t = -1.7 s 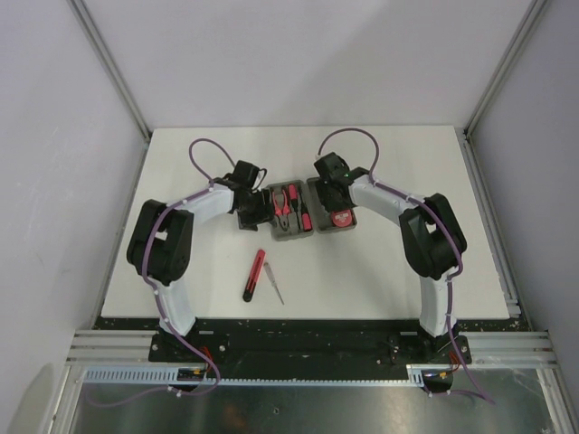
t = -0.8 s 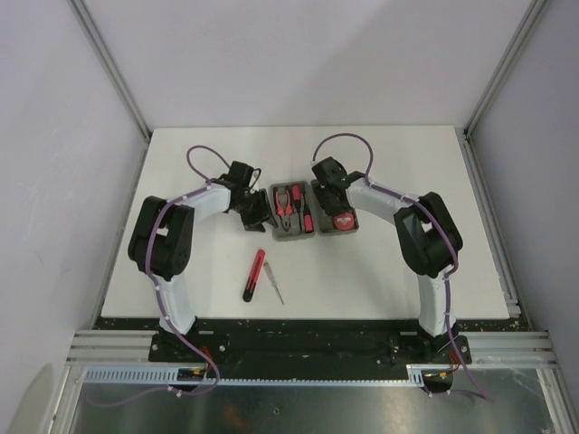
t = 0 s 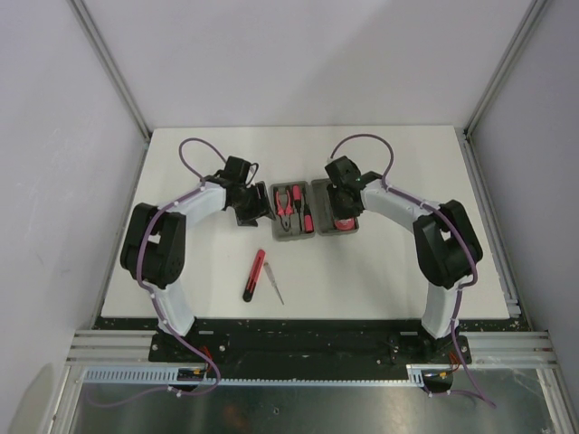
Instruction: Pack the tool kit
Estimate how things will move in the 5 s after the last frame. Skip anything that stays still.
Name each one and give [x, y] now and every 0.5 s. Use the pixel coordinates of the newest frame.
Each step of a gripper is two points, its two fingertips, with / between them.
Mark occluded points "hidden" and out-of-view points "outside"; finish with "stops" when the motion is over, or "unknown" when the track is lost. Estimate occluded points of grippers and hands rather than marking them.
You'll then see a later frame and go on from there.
thin clear tester screwdriver: [274, 283] [274, 283] [274, 283] [274, 283] [273, 283] [274, 281] [287, 262] [307, 222] [326, 188] [329, 193] [329, 194]
robot's left gripper: [258, 224]/[274, 218] [257, 224]/[273, 218] [247, 214]/[268, 206] [218, 204]/[243, 191] [200, 209]/[224, 192] [201, 210]/[224, 193] [202, 210]/[225, 193] [204, 211]/[228, 195] [224, 209]/[249, 195] [231, 204]/[256, 190] [233, 202]/[257, 189]
robot's right gripper: [338, 218]/[345, 217] [338, 222]/[341, 221] [325, 215]/[341, 213] [276, 246]/[292, 232] [273, 281]/[281, 270] [265, 277]/[272, 267] [275, 269]/[278, 266] [296, 237]/[296, 237] [324, 190]/[324, 190] [329, 185]/[329, 185] [329, 187]/[329, 187]

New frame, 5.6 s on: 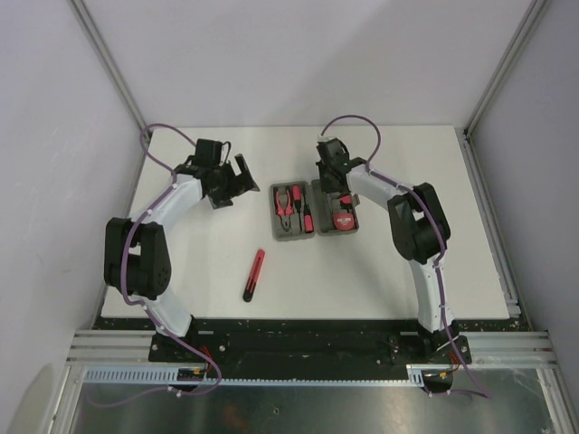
robot's left gripper: [233, 203]/[258, 189] [233, 203]/[258, 189] [236, 203]/[261, 191] [288, 174]/[298, 171] [329, 182]/[332, 181] [328, 188]/[331, 187] [330, 188]/[332, 187] [331, 191]/[332, 190] [327, 188]/[335, 186] [286, 168]/[308, 163] [240, 239]/[269, 244]
robot's right gripper: [329, 189]/[329, 189] [328, 190]/[330, 189] [323, 190]/[336, 188] [336, 191]/[339, 191] [334, 206]/[334, 206] [333, 206]/[333, 206] [333, 210]/[333, 210] [332, 209]/[332, 209] [331, 207]/[331, 207] [334, 178]/[341, 179] [347, 183]/[366, 187]

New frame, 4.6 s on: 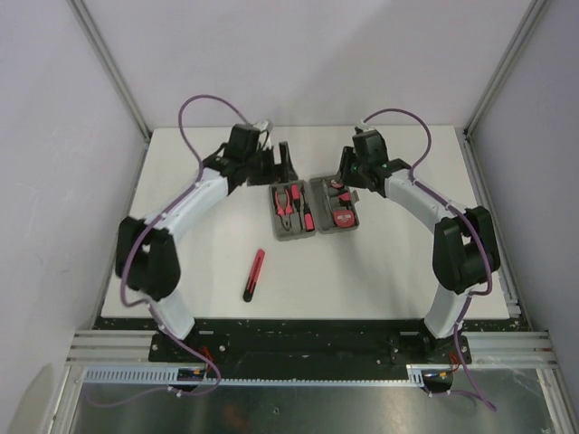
grey tool kit case: [314, 207] [314, 207] [314, 207] [310, 207] [308, 207] [295, 212] [295, 218] stops
thin clear tester screwdriver: [327, 200] [327, 200] [327, 200] [323, 200] [321, 201] [314, 208] [315, 213] [314, 214] [314, 214] [314, 214] hidden
red and black utility knife: [254, 275] [254, 275] [254, 275] [253, 273] [272, 234] [298, 203] [302, 209] [304, 214] stops
robot's left gripper: [271, 180]/[297, 178] [238, 248]/[267, 254] [246, 265]/[263, 270] [256, 266]/[258, 266] [275, 222]/[278, 223] [299, 194]/[302, 194] [304, 201]/[307, 201] [307, 208]/[309, 208] [298, 211]/[314, 211] [301, 203]/[308, 203] [273, 194]/[280, 193]
robot's right gripper: [337, 179]/[347, 180] [347, 185]/[366, 189] [343, 193]/[356, 197] [340, 196]/[351, 199] [343, 200]/[348, 202] [337, 218]/[337, 218] [336, 220]/[342, 221] [338, 213]/[346, 214] [340, 212]/[347, 213] [328, 210]/[337, 211] [299, 224]/[300, 223]

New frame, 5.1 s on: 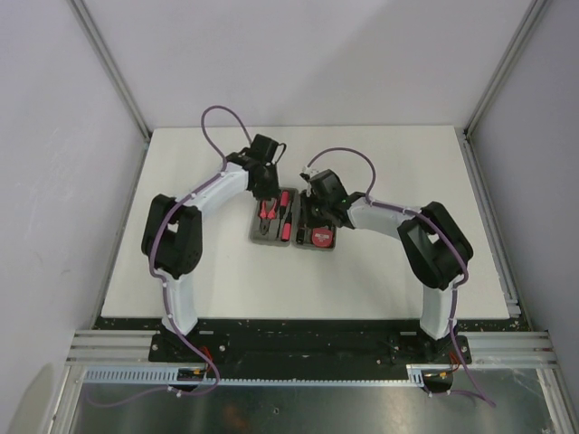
robot's left gripper: [272, 199]/[278, 198] [277, 204]/[282, 203] [289, 190]/[298, 188] [302, 196]/[308, 195] [301, 200]/[308, 198] [305, 203]/[306, 203] [305, 203]/[305, 203] [305, 204]/[305, 204] [297, 189]/[304, 188] [238, 188]/[263, 181] [244, 210]/[257, 205]
robot's right gripper: [299, 225]/[300, 225] [305, 224]/[305, 224] [304, 209]/[310, 208] [309, 223]/[310, 223] [308, 221]/[308, 221] [306, 219]/[306, 219] [306, 217]/[306, 217] [306, 216]/[306, 216] [318, 205]/[322, 205] [345, 207]/[357, 210] [338, 210]/[348, 213]

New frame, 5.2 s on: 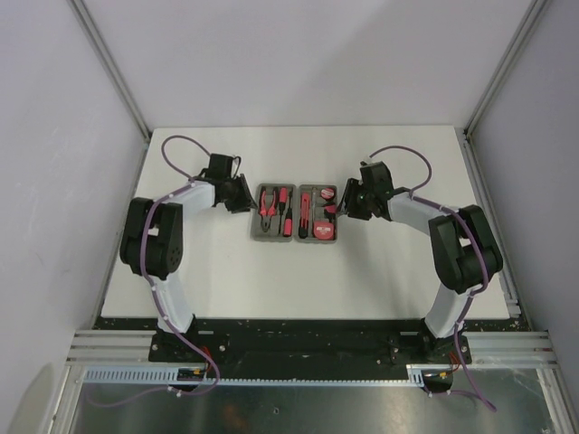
grey tool kit case: [295, 213] [295, 213] [295, 213] [290, 212] [277, 206] [274, 205] [269, 206] [257, 205] [252, 204] stops
thin clear tester screwdriver: [314, 208] [314, 208] [314, 208] [309, 207] [292, 204] [283, 203] [279, 204] [273, 203] stops
red and black utility knife: [304, 215] [304, 215] [304, 215] [299, 215] [282, 210] [273, 207] [268, 208] [262, 207] stops
robot's left gripper: [250, 209]/[256, 206] [252, 208]/[259, 206] [256, 209]/[258, 208] [252, 208]/[252, 208] [238, 186]/[238, 186] [255, 179]/[255, 179] [278, 179]/[278, 179] [278, 188]/[281, 189] [219, 182]/[232, 180] [219, 193]/[226, 191] [211, 192]/[218, 190]
robot's right gripper: [337, 211]/[348, 214] [338, 211]/[348, 214] [338, 212]/[348, 215] [342, 205]/[351, 208] [339, 209]/[347, 212] [311, 208]/[319, 211] [301, 213]/[309, 215] [301, 212]/[308, 215] [301, 212]/[309, 214] [305, 210]/[312, 213] [306, 210]/[313, 212]

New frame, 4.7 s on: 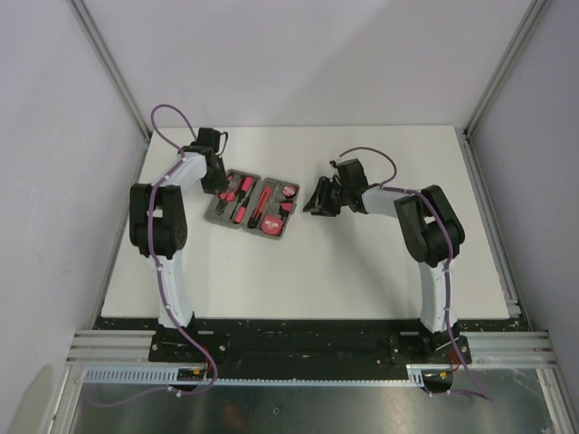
grey tool kit case: [252, 204] [252, 204] [253, 202] [257, 198] [258, 194] [254, 196] [250, 200] stops
thin clear tester screwdriver: [271, 203] [270, 202] [271, 201] [275, 195] [275, 189] [269, 192] [259, 196] [246, 201] hidden hidden hidden
red and black utility knife: [260, 207] [259, 206] [260, 205] [265, 200] [266, 196] [260, 199] [250, 203] [237, 205] hidden hidden hidden
robot's left gripper: [215, 193]/[222, 191] [212, 192]/[218, 191] [214, 190]/[221, 189] [225, 189]/[225, 189] [225, 190]/[225, 190] [218, 193]/[218, 193] [222, 177]/[222, 177] [243, 182]/[243, 182] [249, 177]/[249, 177] [221, 181]/[237, 180] [224, 203]/[250, 196]
robot's right gripper: [306, 210]/[312, 213] [307, 209]/[313, 212] [306, 207]/[312, 210] [304, 207]/[311, 209] [302, 204]/[309, 206] [297, 203]/[305, 204] [279, 212]/[287, 213] [256, 220]/[262, 225] [261, 218]/[266, 223] [281, 211]/[287, 214] [287, 211]/[294, 213]

